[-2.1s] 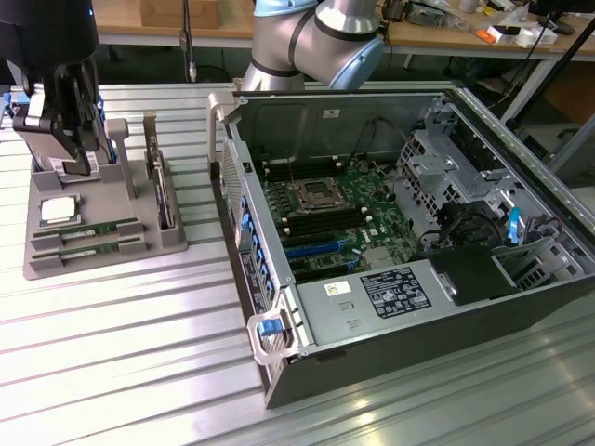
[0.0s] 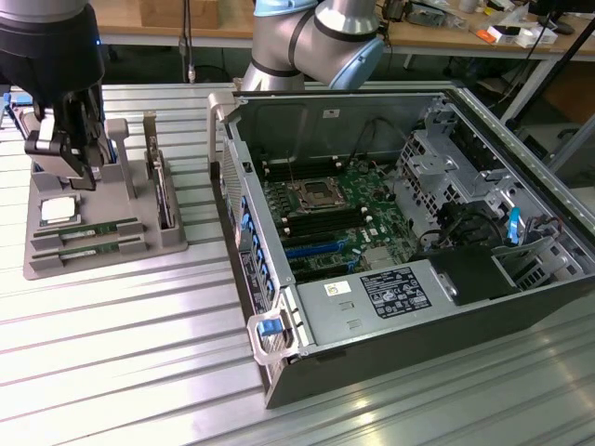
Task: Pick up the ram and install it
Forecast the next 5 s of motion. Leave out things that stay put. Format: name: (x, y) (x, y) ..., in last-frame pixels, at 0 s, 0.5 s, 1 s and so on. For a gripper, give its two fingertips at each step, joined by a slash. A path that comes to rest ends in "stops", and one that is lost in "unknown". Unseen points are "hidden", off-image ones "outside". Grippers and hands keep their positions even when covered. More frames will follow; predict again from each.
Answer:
gripper: (94, 165)/(87, 186) (94, 167)/(88, 189) (95, 169)/(89, 190) (96, 171)/(89, 192) (96, 173)/(90, 194) (97, 175)/(91, 196) (97, 177)/(91, 197) (98, 178)/(92, 199) (98, 180)/(92, 201) stops

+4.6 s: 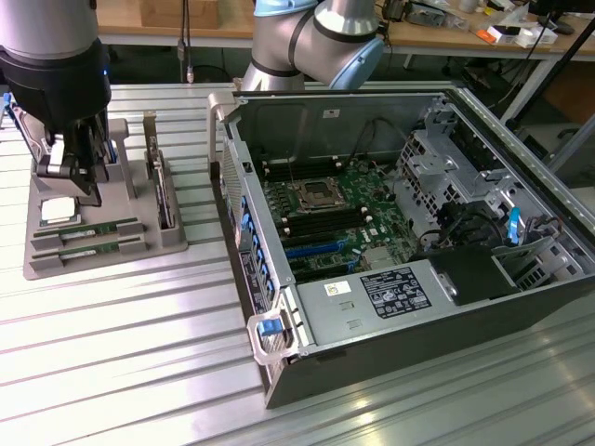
gripper: (99, 182)/(93, 202) (100, 183)/(93, 204) (100, 185)/(94, 206) (100, 187)/(95, 207) (101, 188)/(95, 209) (101, 189)/(95, 210) (101, 190)/(95, 211) (101, 191)/(95, 212) (101, 194)/(96, 215) stops

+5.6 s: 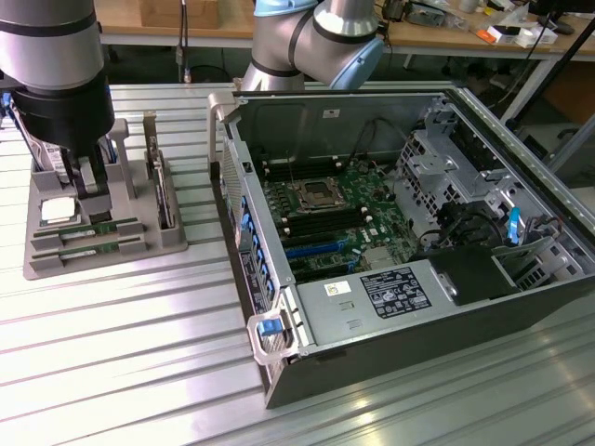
gripper: (95, 199)/(101, 219) (95, 200)/(102, 219) (94, 201)/(101, 221) (92, 203)/(99, 222) (91, 204)/(98, 224) (89, 205)/(96, 225) (88, 206)/(95, 226) (88, 207)/(95, 227) (87, 208)/(94, 228) stops

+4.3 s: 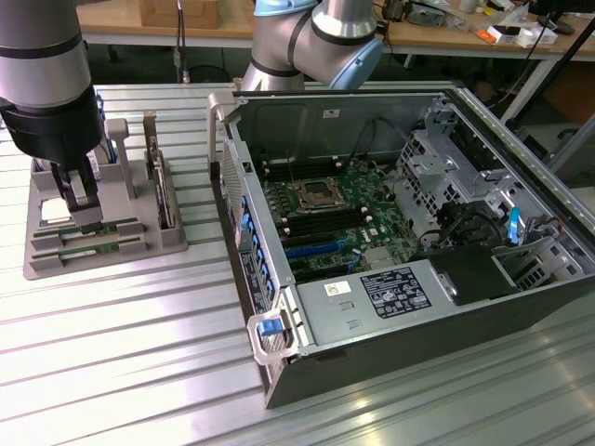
gripper: (86, 209)/(92, 229) (84, 210)/(91, 230) (83, 211)/(90, 230) (82, 212)/(89, 231) (81, 213)/(88, 232) (80, 214)/(86, 234) (81, 217)/(87, 236) (84, 218)/(86, 239) (85, 220)/(86, 240) stops

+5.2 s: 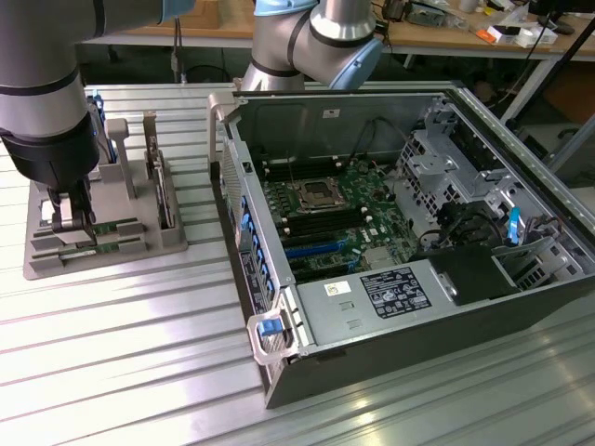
gripper: (87, 224)/(88, 244) (88, 228)/(90, 248) (90, 227)/(92, 247) (92, 230)/(93, 249) (93, 234)/(94, 253) (93, 238)/(94, 256) (93, 239)/(94, 258) (94, 247)/(94, 250) stops

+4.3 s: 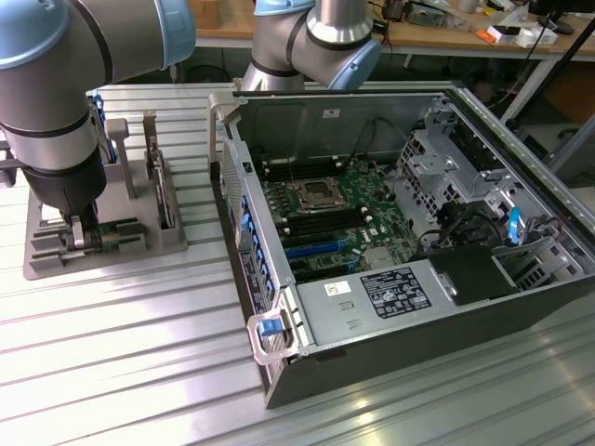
green RAM stick: (87, 249) (86, 246) (85, 244) (84, 241) (83, 239) (81, 235) (79, 232) (78, 230) (76, 227) (74, 223) (72, 219)
gripper: (94, 248)/(94, 250) (93, 245)/(93, 247) (92, 243)/(92, 245) (90, 240)/(91, 242) (89, 236)/(89, 238) (87, 233)/(88, 235) (86, 229)/(86, 231) (85, 226)/(85, 228) (83, 223)/(84, 225) (82, 220)/(82, 222) (80, 216)/(81, 218)

